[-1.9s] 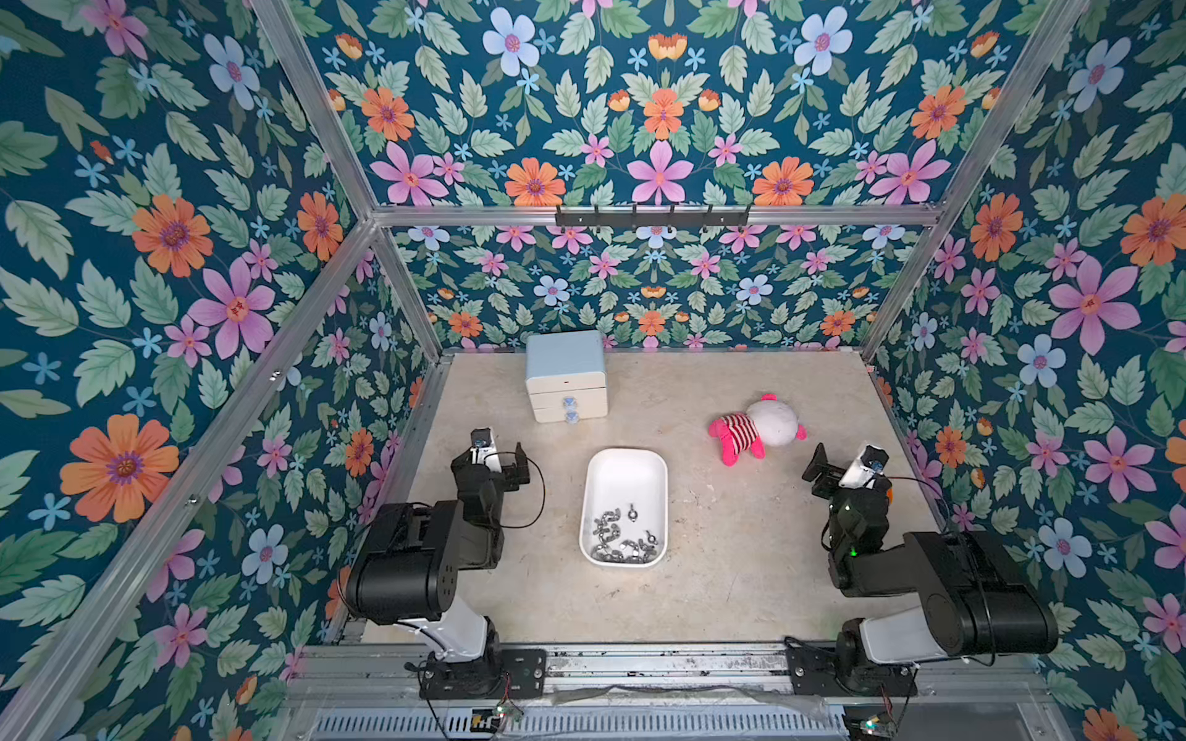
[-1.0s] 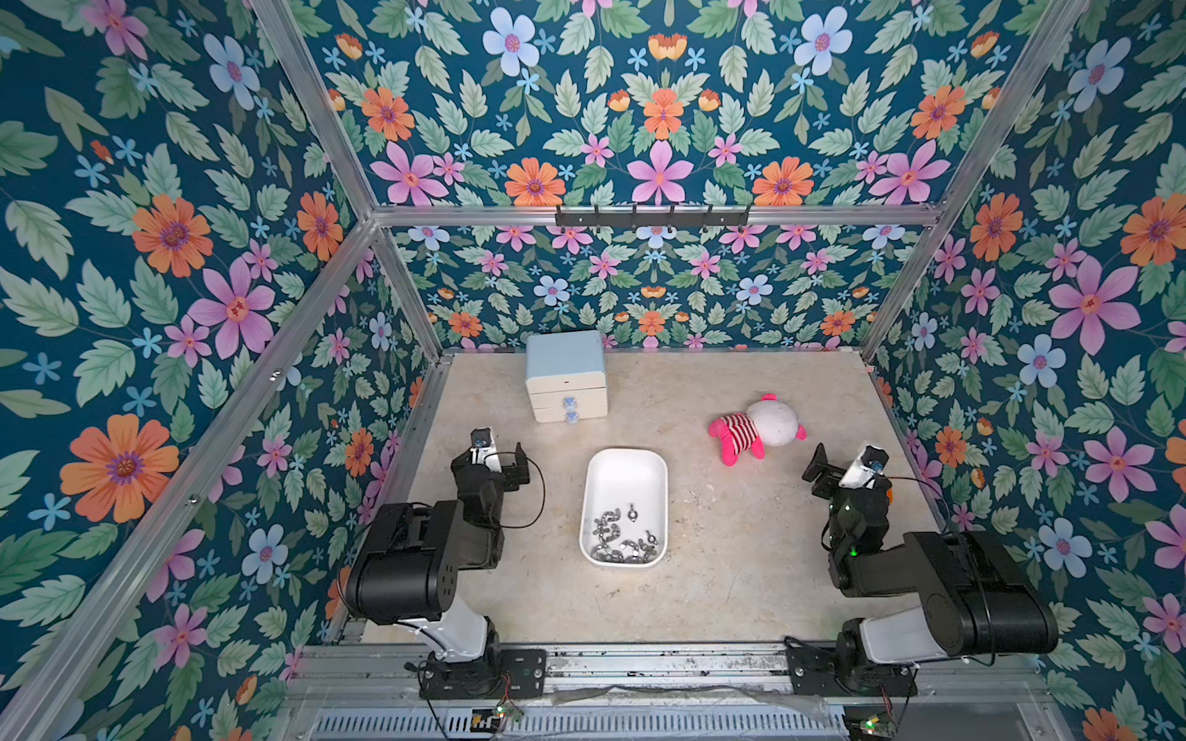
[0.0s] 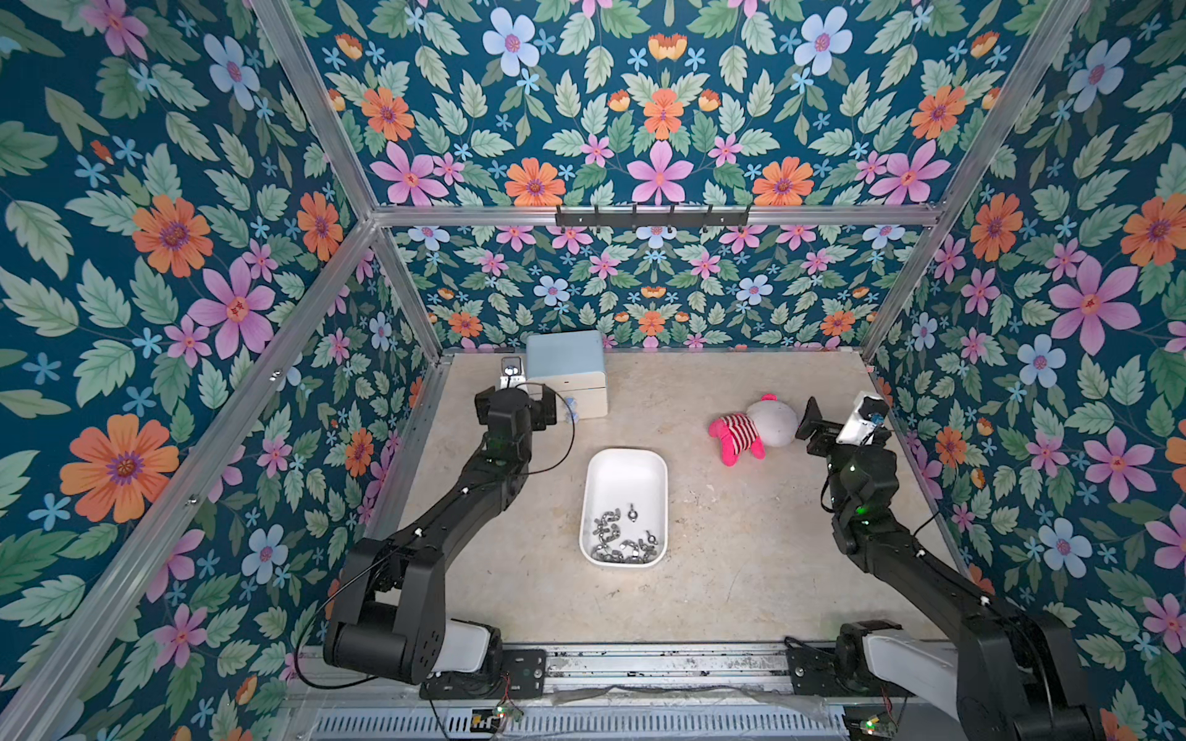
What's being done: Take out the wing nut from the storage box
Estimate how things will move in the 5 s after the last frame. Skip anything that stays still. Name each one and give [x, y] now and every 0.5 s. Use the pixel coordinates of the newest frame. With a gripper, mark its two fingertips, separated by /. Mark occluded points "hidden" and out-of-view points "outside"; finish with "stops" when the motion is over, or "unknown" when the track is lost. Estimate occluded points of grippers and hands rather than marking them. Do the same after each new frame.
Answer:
left gripper: [484, 393]/[547, 387] [545, 422]/[604, 421] [601, 476]/[640, 479] [618, 500]/[643, 502] [622, 508]/[641, 510] [626, 513]/[637, 515] [628, 508]/[639, 509] [632, 491]/[643, 493] [671, 481]/[682, 483] [688, 486]/[699, 488] [688, 489]/[702, 491]
right gripper: [812, 398]/[869, 415] [726, 406]/[784, 412] [715, 431]/[758, 435] [730, 443]/[765, 449] [729, 446]/[763, 452] [728, 448]/[762, 454] [729, 451]/[763, 456] [732, 458]/[765, 463] [754, 463]/[786, 471] stops

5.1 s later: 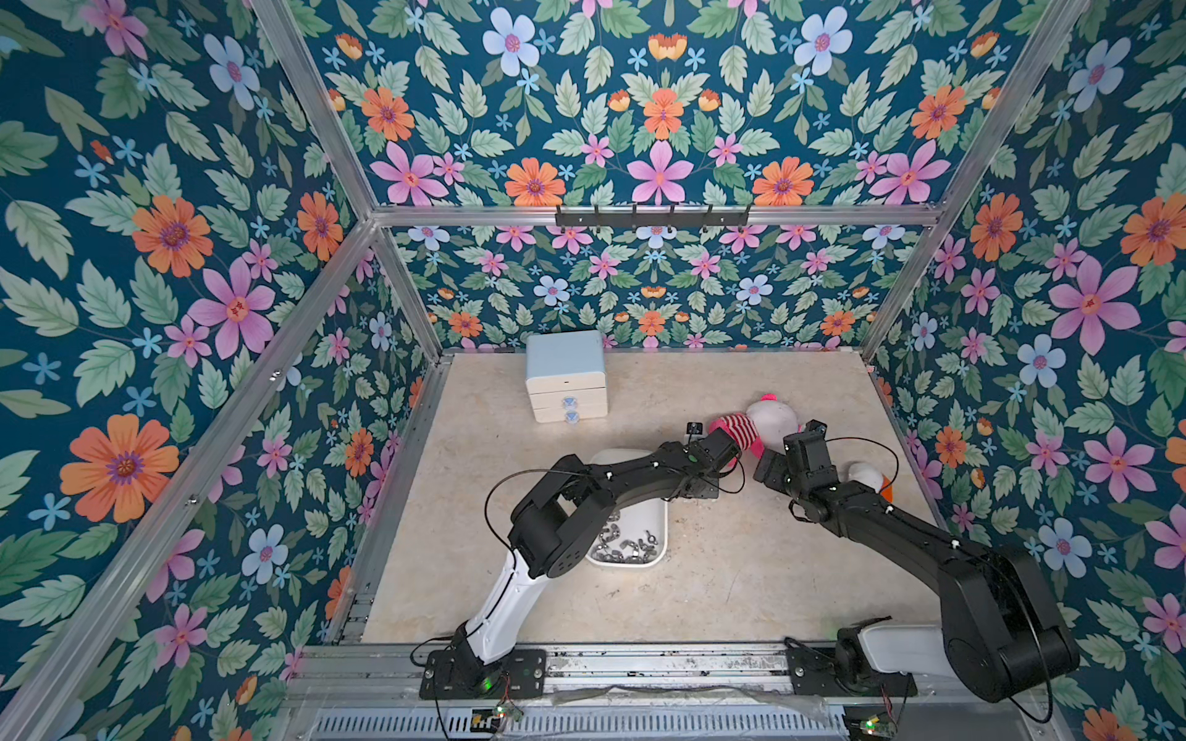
left gripper: [688, 489]/[702, 491] [676, 480]/[693, 482] [634, 483]/[653, 485] [610, 504]/[627, 505] [610, 513]/[625, 515] [612, 519]/[623, 521] [612, 519]/[621, 521] [615, 509]/[625, 511] [649, 478]/[658, 480] [684, 471]/[693, 472] [693, 465]/[702, 469]
right gripper: [758, 467]/[789, 476] [754, 465]/[786, 474] [732, 457]/[766, 465] [725, 455]/[758, 462] [725, 456]/[758, 464] [726, 458]/[760, 465] [726, 458]/[760, 465] [726, 458]/[760, 465] [736, 454]/[769, 461] [758, 454]/[791, 461] [762, 456]/[795, 463]

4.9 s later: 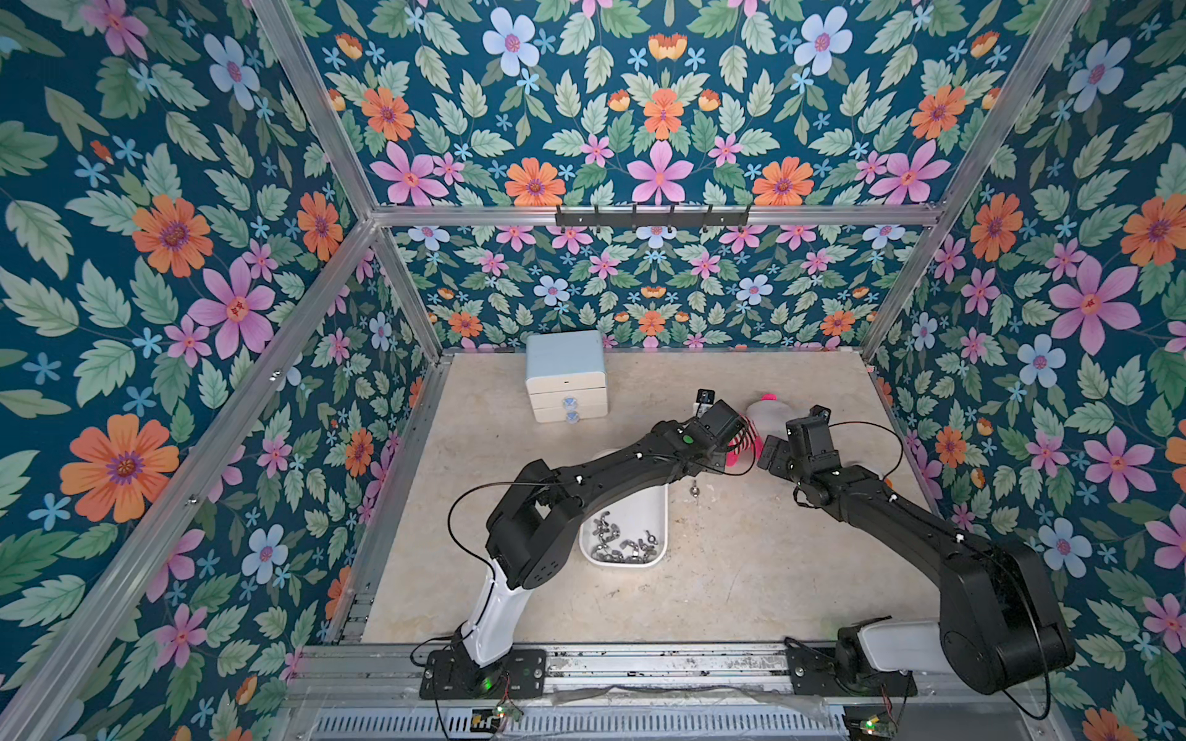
left gripper: [693, 465]/[702, 469] [691, 467]/[700, 471] [689, 472]/[700, 474] [684, 467]/[698, 470] [679, 462]/[695, 466] [646, 473]/[663, 477] [618, 494]/[635, 498] [604, 511]/[621, 515] [600, 521]/[615, 524] stops
right gripper: [762, 456]/[795, 463] [762, 456]/[795, 463] [762, 456]/[795, 463] [760, 457]/[793, 464] [758, 457]/[792, 465] [750, 458]/[783, 465] [746, 457]/[780, 465] stops

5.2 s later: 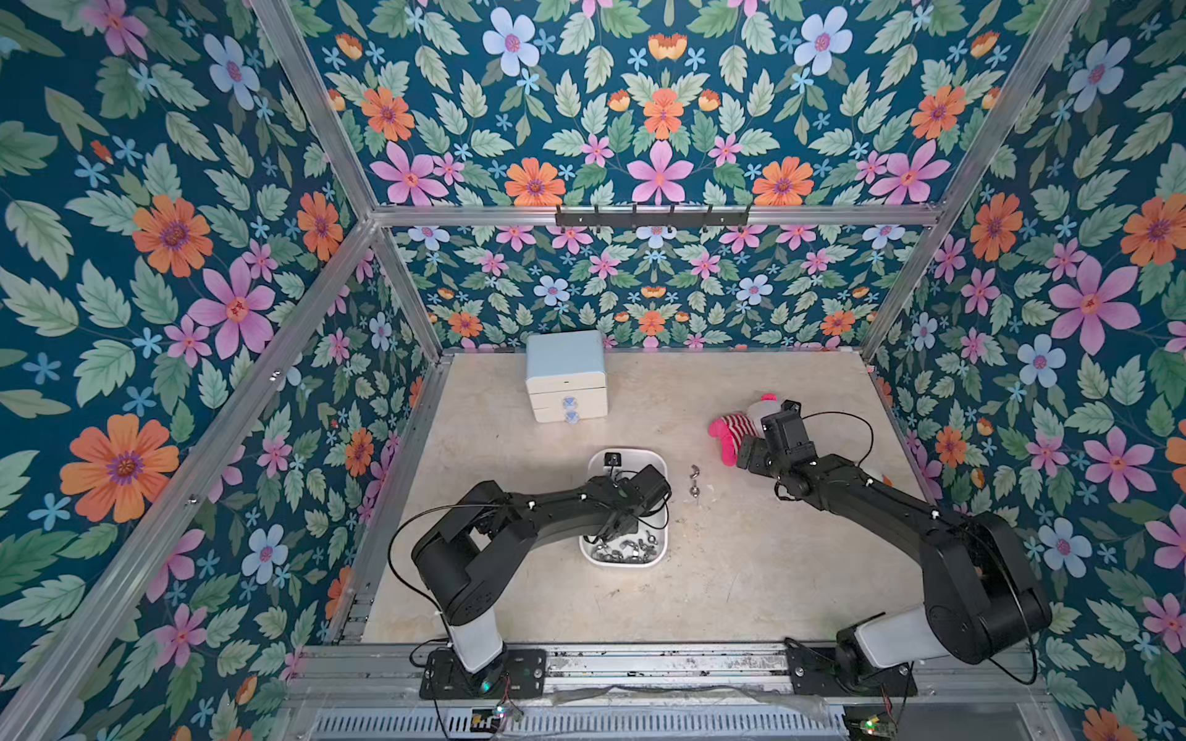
left gripper: [600, 524]/[610, 526] [604, 521]/[613, 522] [617, 502]/[627, 504] [636, 486]/[645, 488] [656, 477]/[666, 479] [671, 475]/[681, 478] [679, 471]/[688, 475] [680, 468]/[690, 472] [679, 465]/[691, 469] [676, 463]/[689, 467] [659, 470]/[674, 474]

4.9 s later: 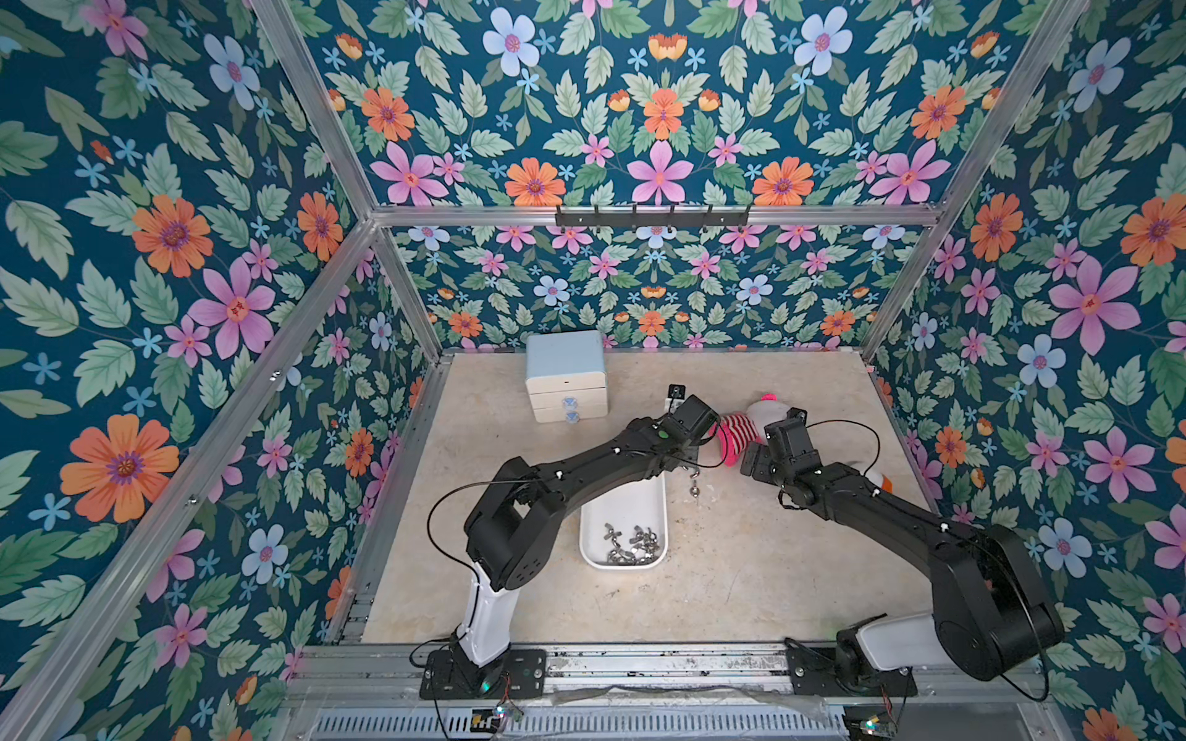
left gripper: [665, 463]/[680, 467] [634, 499]/[651, 504] [628, 522]/[645, 528] [630, 534]/[647, 539] [632, 537]/[643, 543] [632, 537]/[641, 541] [634, 525]/[643, 529] [645, 508]/[654, 512] [664, 492]/[673, 496] [685, 481]/[694, 484] [689, 479]/[698, 483]

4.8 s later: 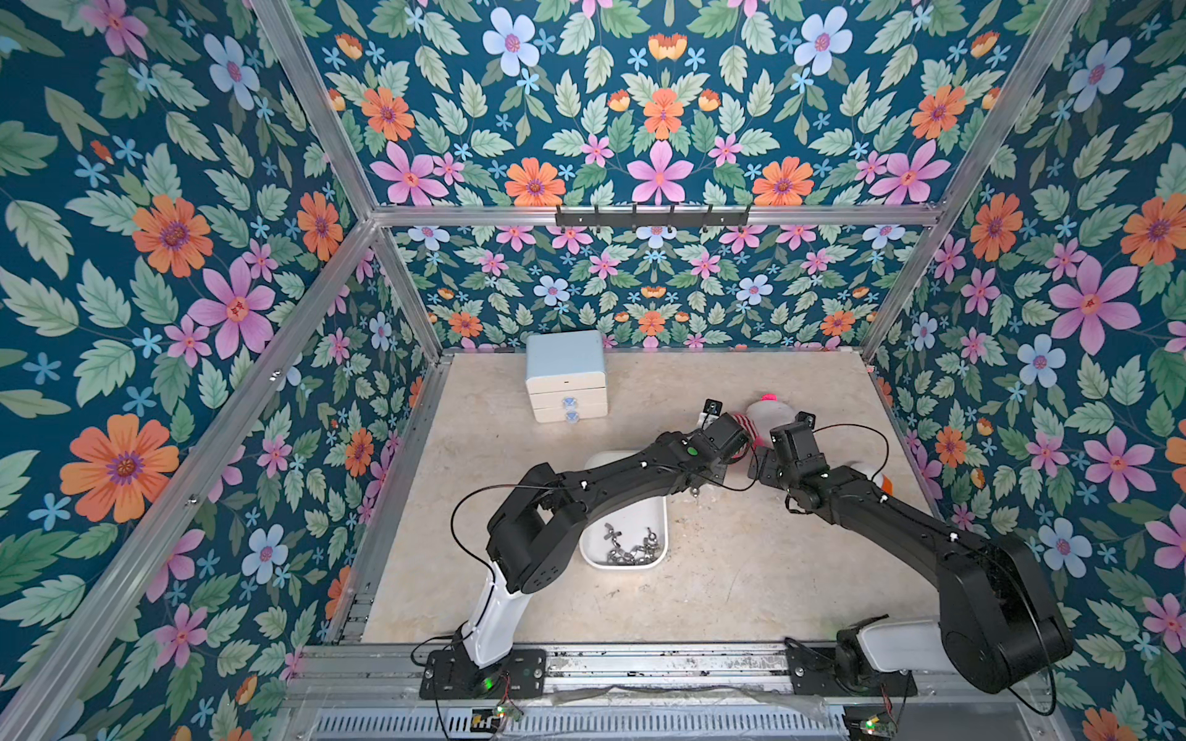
white storage box: [625, 509] [625, 509] [625, 509] [626, 509] [626, 509] [624, 511] [622, 512] [621, 513] [620, 513] [608, 506] [592, 492]
left gripper: [693, 478]/[702, 482] [682, 482]/[691, 485] [680, 484]/[690, 488] [679, 486]/[688, 490] [677, 487]/[689, 492] [676, 486]/[690, 492] [663, 478]/[679, 483] [614, 485]/[632, 489] [580, 503]/[598, 506] [562, 505]/[580, 508] [544, 500]/[560, 497]

